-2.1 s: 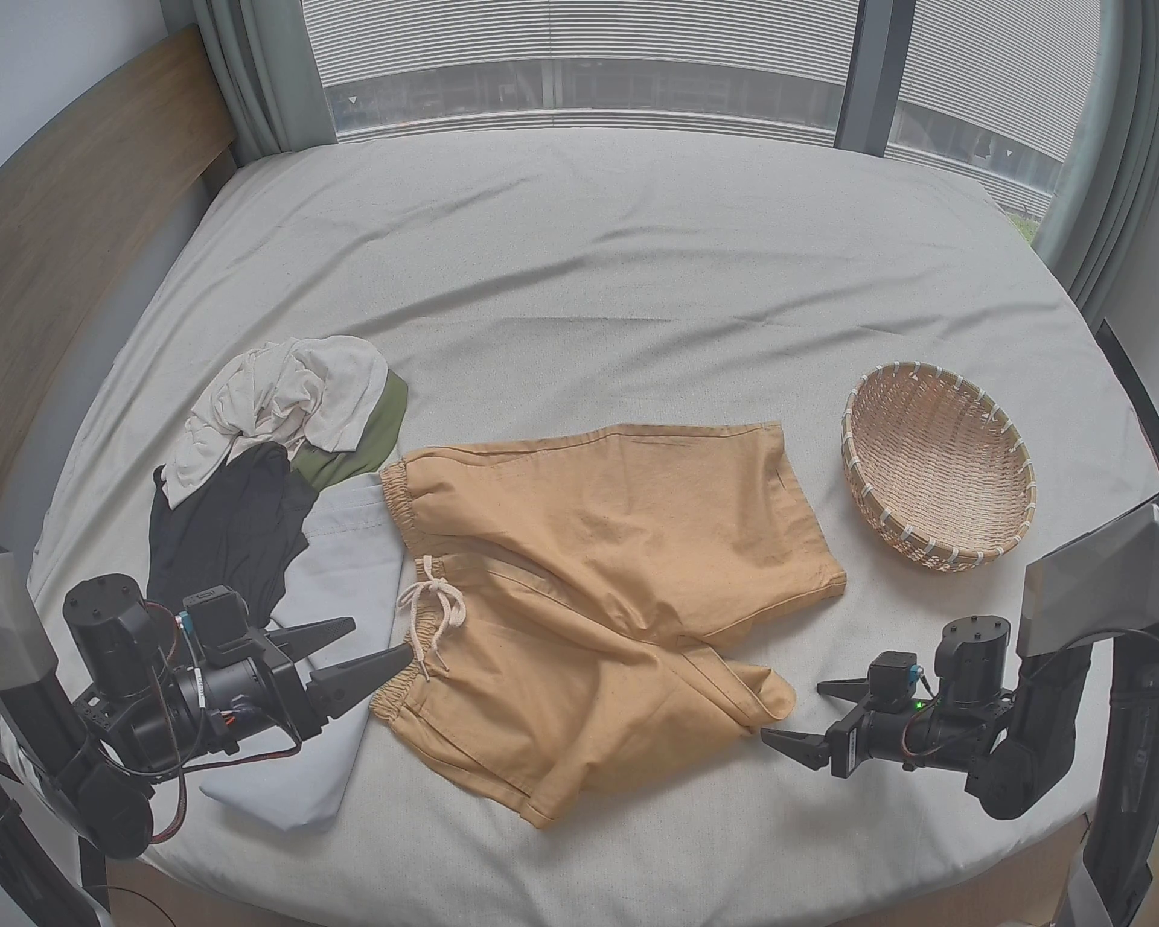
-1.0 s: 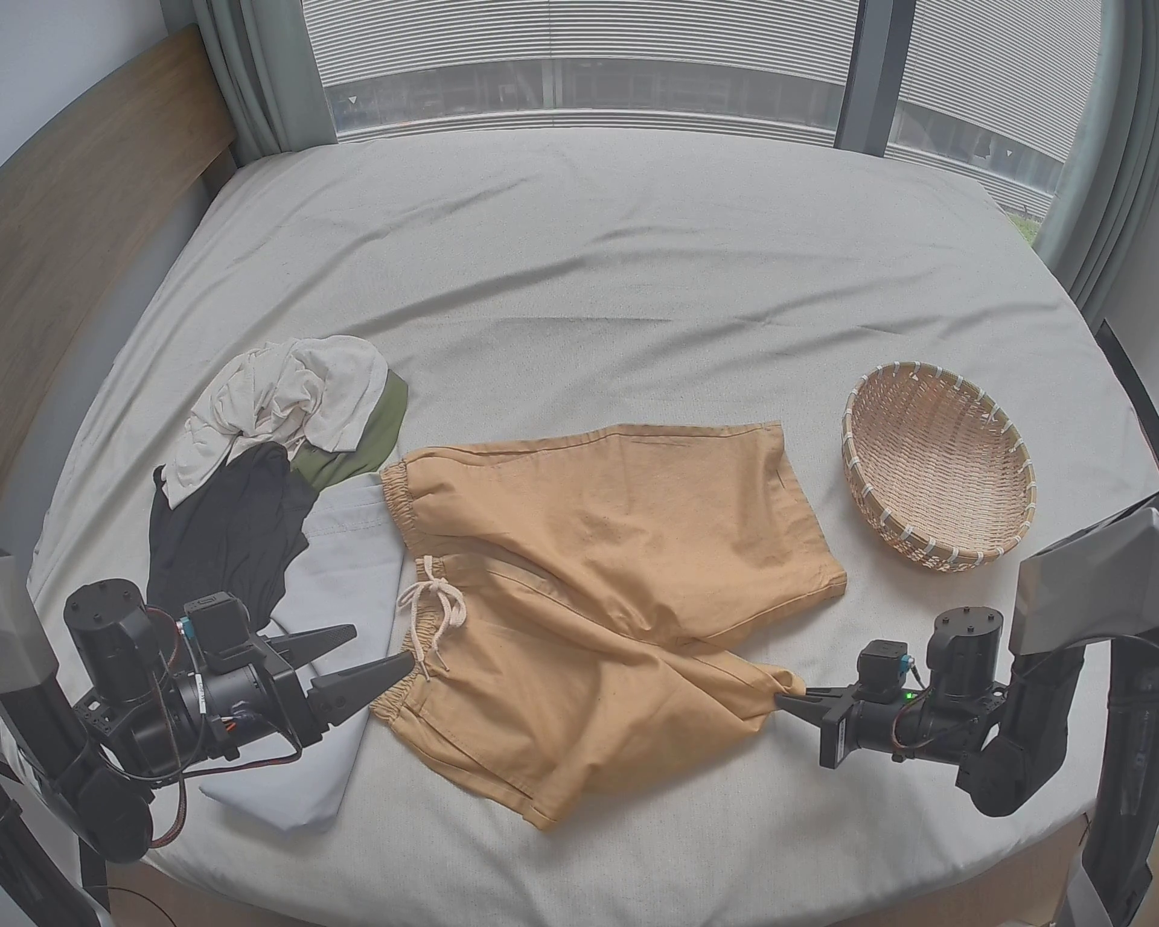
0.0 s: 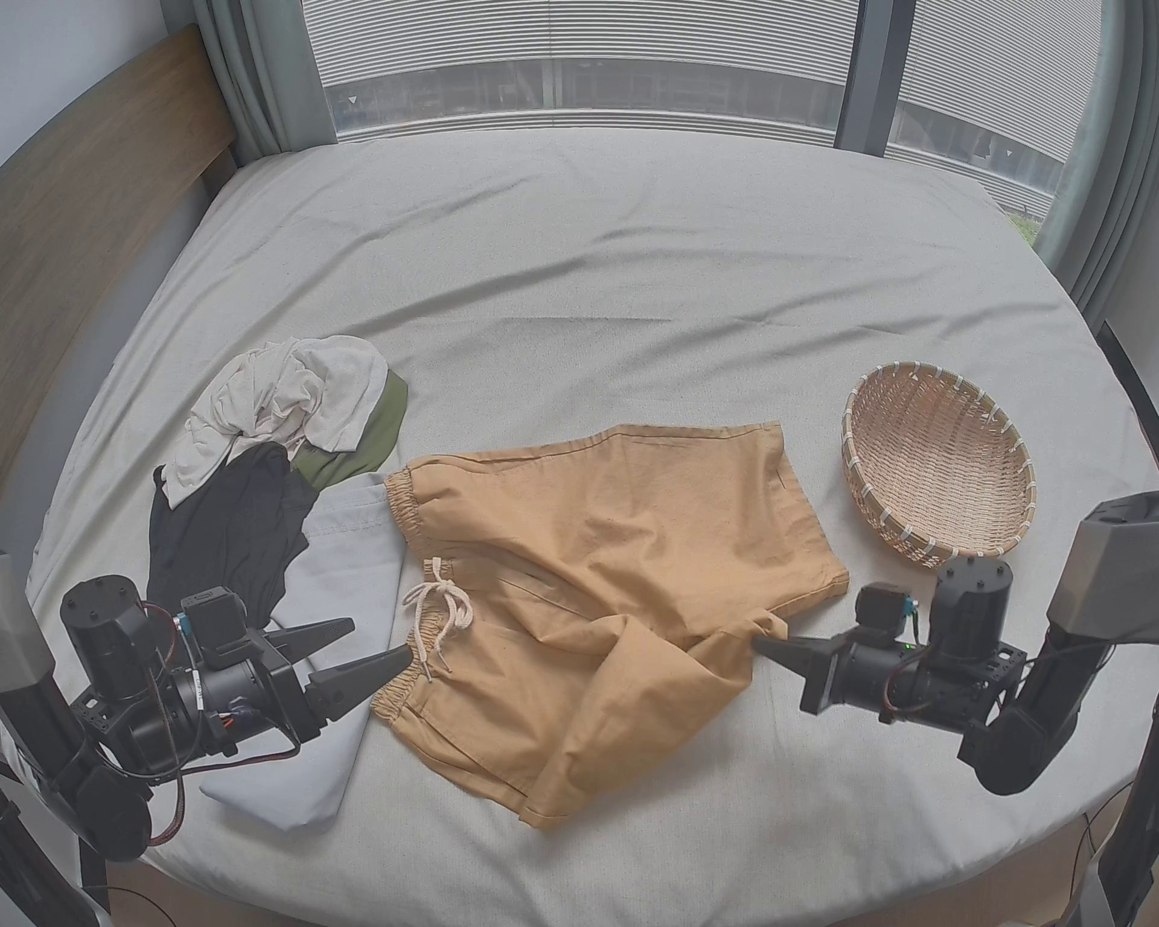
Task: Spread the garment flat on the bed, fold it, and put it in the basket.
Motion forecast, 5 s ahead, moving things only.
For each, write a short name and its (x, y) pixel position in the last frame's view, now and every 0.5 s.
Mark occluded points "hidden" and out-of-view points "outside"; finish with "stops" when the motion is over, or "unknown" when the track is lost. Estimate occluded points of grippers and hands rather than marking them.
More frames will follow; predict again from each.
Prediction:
tan drawstring shorts: (594, 596) (585, 592) (585, 593) (585, 594) (584, 593) (584, 593) (581, 586) (574, 572) stops
robot's right gripper: (774, 637) (715, 564) (674, 563) (730, 582) (716, 655) (668, 681) (631, 623) (593, 594) (604, 593) (650, 637) (631, 660)

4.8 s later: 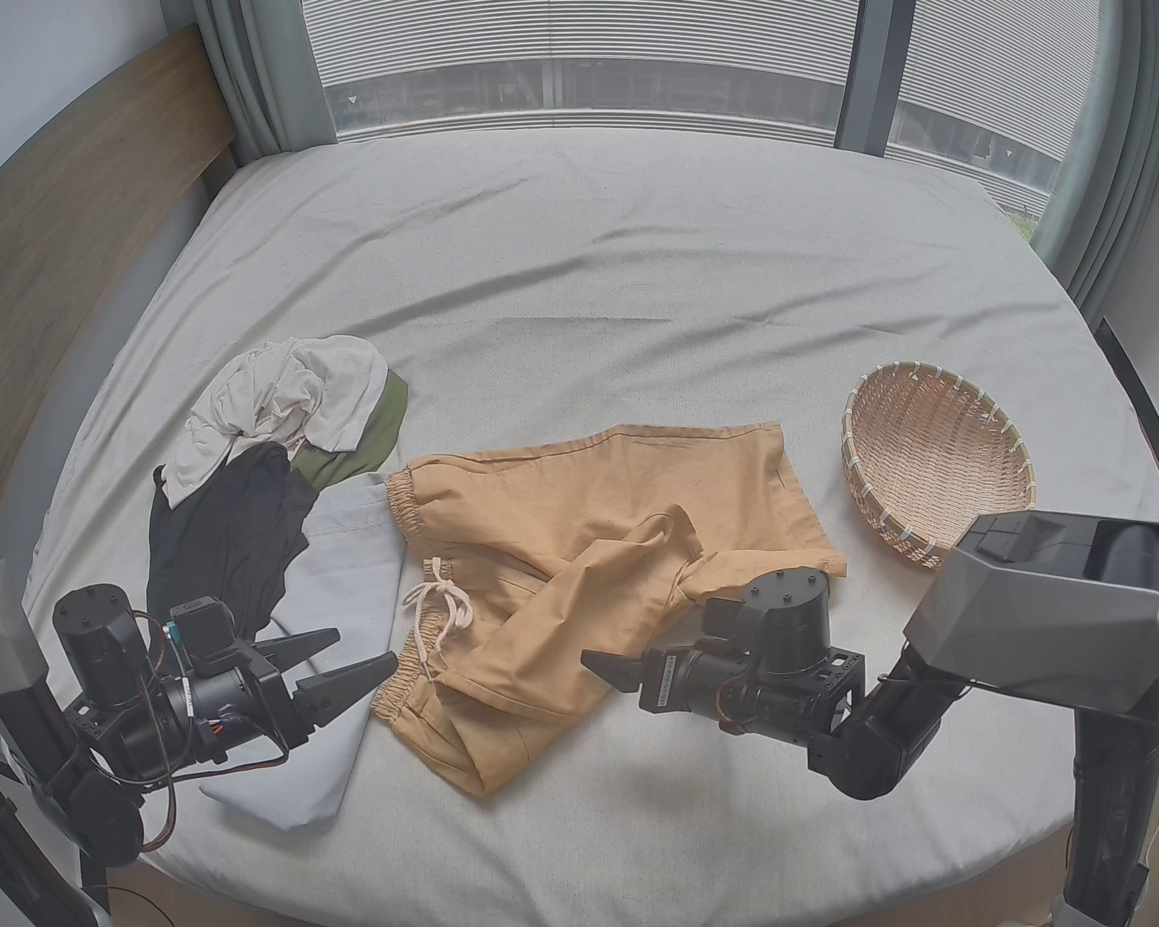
tan drawstring shorts: (574, 572) (576, 572) (596, 583) (596, 583) (597, 584) (603, 596) (612, 616) (625, 630) (626, 630) (621, 633) (614, 636)
robot's left gripper: (337, 656) (333, 653) (328, 651) (326, 652) (326, 656) (333, 661) (361, 691) (385, 719) (398, 730) (421, 722) (369, 712)
robot's right gripper: (641, 659) (624, 653) (659, 664) (654, 666) (663, 676) (717, 692) (822, 702) (885, 713) (890, 714) (891, 713) (885, 730)

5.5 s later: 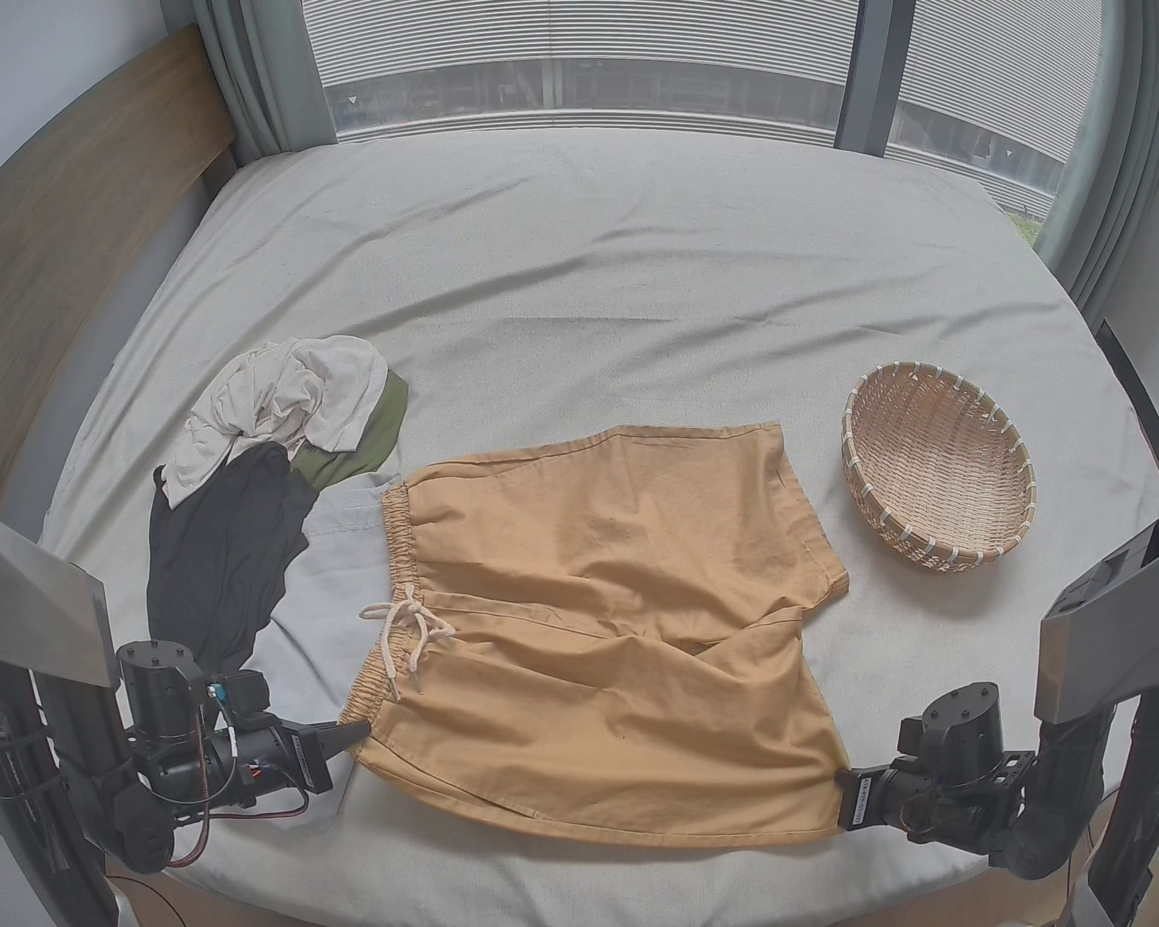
robot's left gripper: (344, 733) (340, 733) (327, 716) stops
robot's right gripper: (854, 779) (861, 753) (840, 696) (804, 678) (817, 671) (822, 680) (848, 699) (840, 707) (863, 701) (888, 696) (880, 690)

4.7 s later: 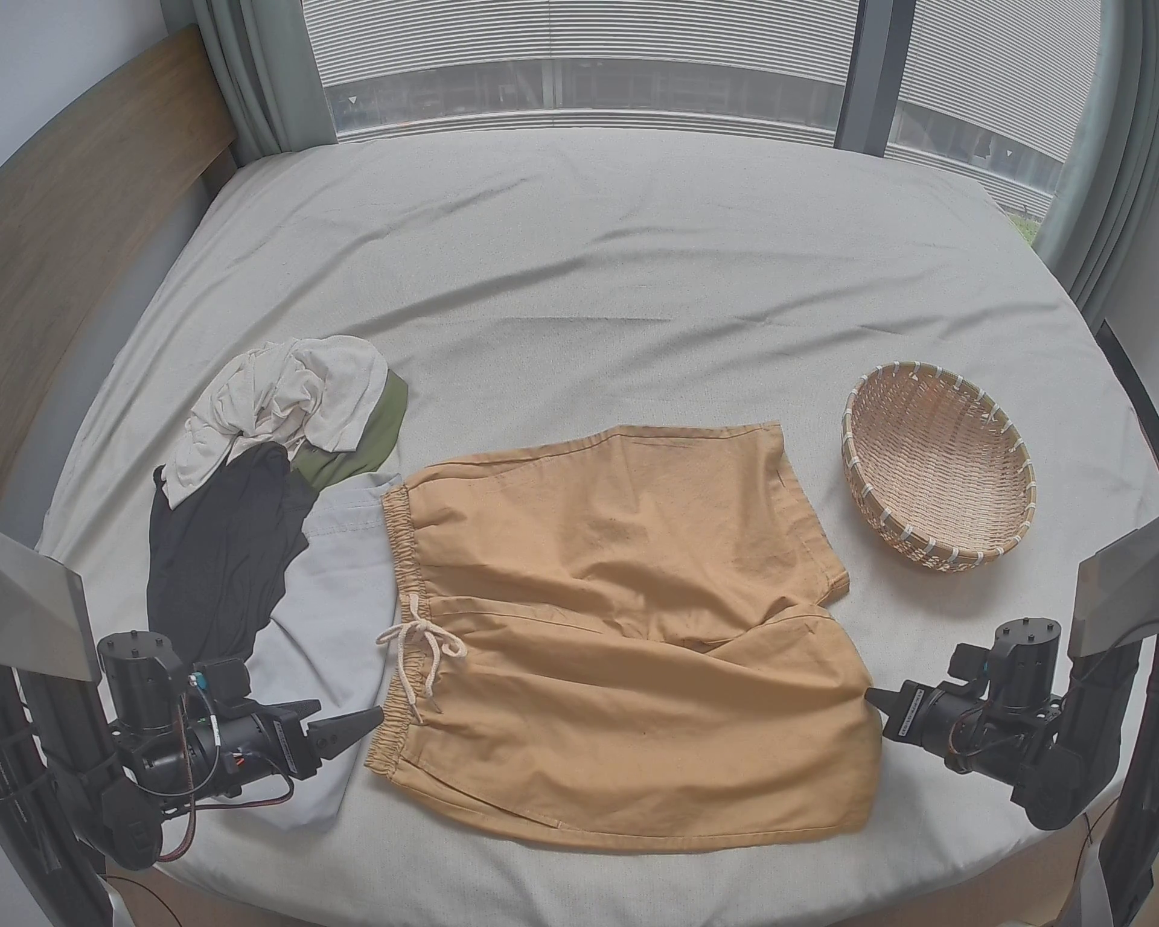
robot's left gripper: (328, 717) (332, 720) (335, 722) (336, 722) (340, 729) (365, 767) (381, 761) (378, 760) (369, 749) (366, 753) (364, 757)
robot's right gripper: (885, 701) (865, 682) (833, 651) (857, 596) (908, 584) (911, 664) (918, 674) (904, 753) (881, 789) (853, 817) (855, 813)

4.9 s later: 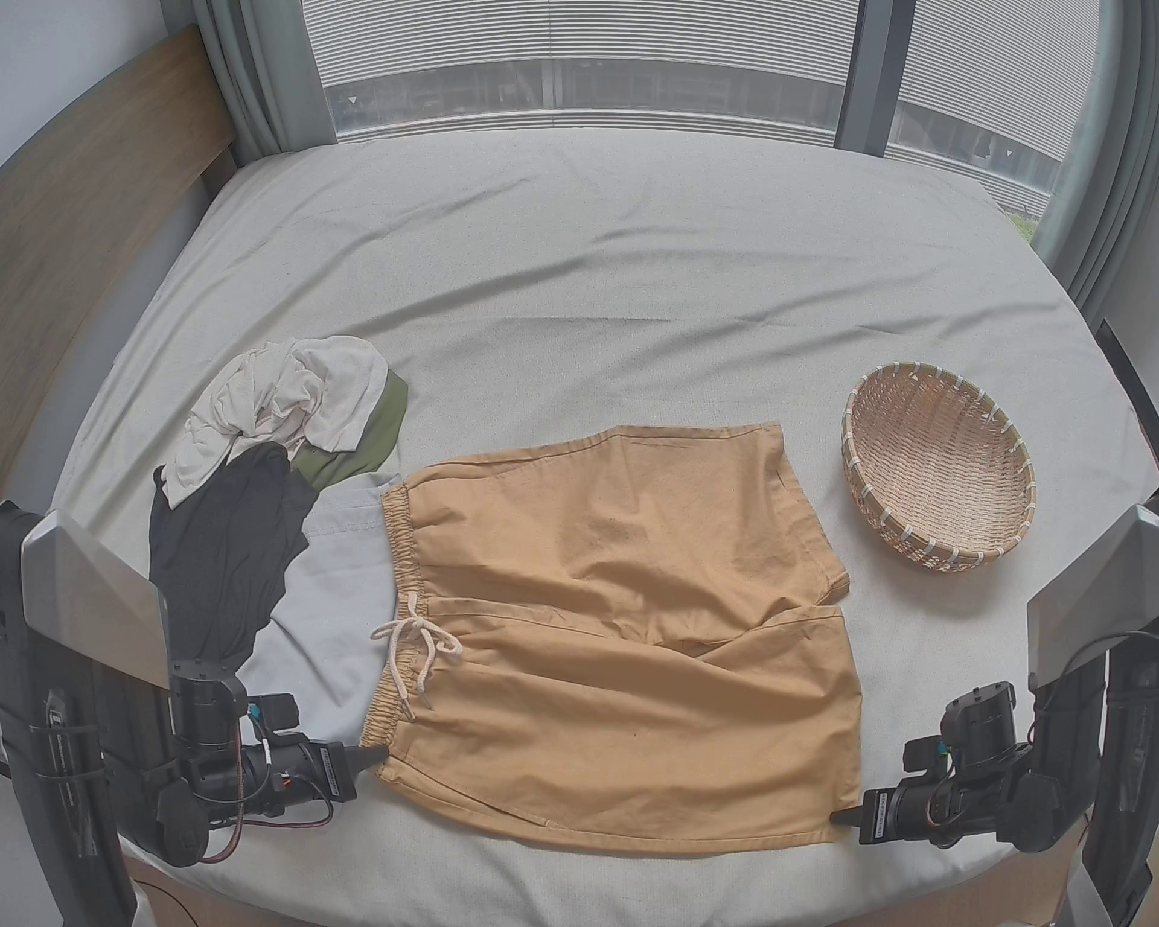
tan drawstring shorts: (614, 643) (618, 652) (619, 673) (621, 695) (619, 692) (610, 626) (619, 591) (620, 583) stops
robot's left gripper: (365, 756) (359, 777) (356, 811) (341, 849) (335, 809) (320, 704) (331, 670) (333, 640) (329, 663) (330, 634) (327, 636)
robot's right gripper: (852, 816) (877, 829) (888, 834) (893, 866) (888, 819) (879, 650) (866, 517) (842, 489) (840, 488) (837, 466) (875, 476)

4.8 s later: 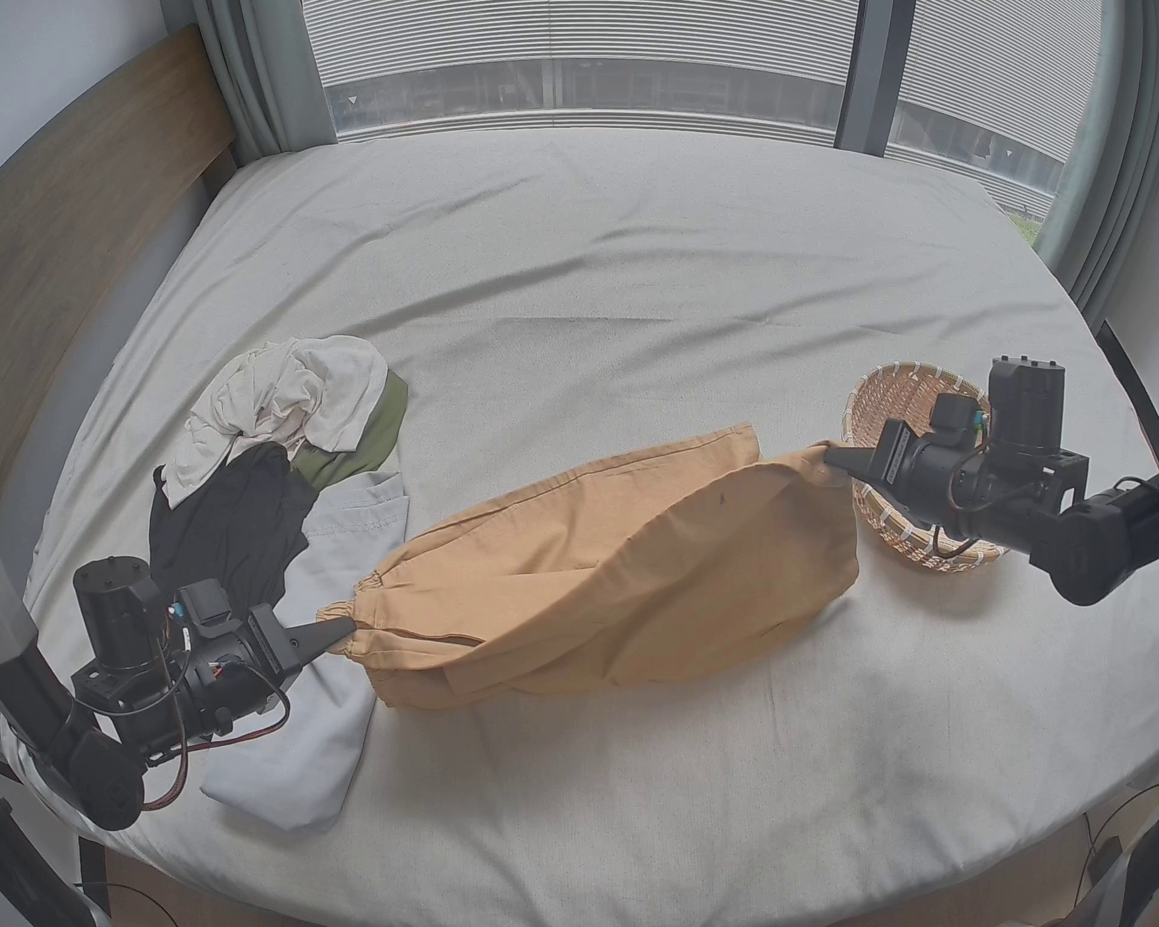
tan drawstring shorts: (619, 578) (628, 578) (623, 574) (616, 571) (608, 569) (598, 560) (596, 559) (596, 559) (596, 559) (602, 570) (639, 598)
robot's left gripper: (328, 634) (327, 636) (329, 630) (328, 597) (333, 594) (334, 578) (333, 598) (356, 644) (355, 646) (365, 655) (377, 674)
robot's right gripper: (854, 464) (890, 476) (865, 455) (838, 452) (823, 449) (810, 431) (838, 535) (835, 594) (813, 569) (821, 605) (873, 651)

